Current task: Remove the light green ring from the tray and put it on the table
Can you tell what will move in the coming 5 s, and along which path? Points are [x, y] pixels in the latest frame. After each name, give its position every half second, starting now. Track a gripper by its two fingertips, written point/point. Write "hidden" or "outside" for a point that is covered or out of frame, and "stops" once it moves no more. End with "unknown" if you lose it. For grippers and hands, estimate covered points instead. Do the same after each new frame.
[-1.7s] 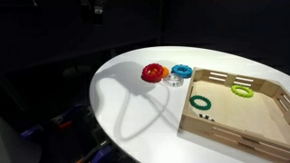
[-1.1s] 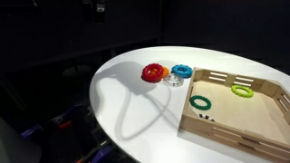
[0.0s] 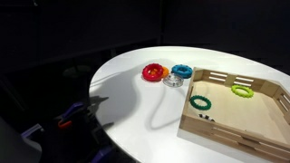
gripper: outside outside [206, 25]/[189, 23] [210, 27]/[193, 25] [217, 23]/[199, 21] [243, 29]/[222, 26] [261, 55]/[239, 49] [271, 71]/[248, 63] [273, 82]/[251, 73] [272, 88]/[250, 77] [270, 92]/[249, 81]

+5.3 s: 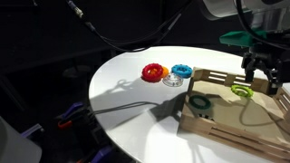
light green ring: [242, 91] [242, 91] [243, 91] [244, 93] [246, 94] [246, 90] [246, 84] [231, 73] [208, 68] [189, 70] [181, 83]
black and white striped ring: [205, 120] [205, 120] [204, 120] [203, 120] [200, 119] stops
gripper: [270, 94]/[249, 83] [267, 99]/[247, 87] [264, 103]/[244, 91] [257, 104]/[246, 96] [251, 101]/[248, 99] [254, 102]/[251, 99] [255, 92]/[251, 89] [239, 80]/[235, 78] [214, 73]/[210, 71] [194, 72]/[191, 70] [186, 76]/[178, 72]

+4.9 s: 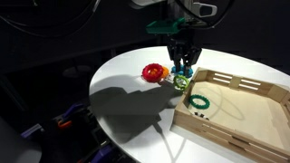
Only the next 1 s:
gripper: [186, 75]/[179, 72] [194, 75]/[175, 69] [195, 68]/[170, 61]

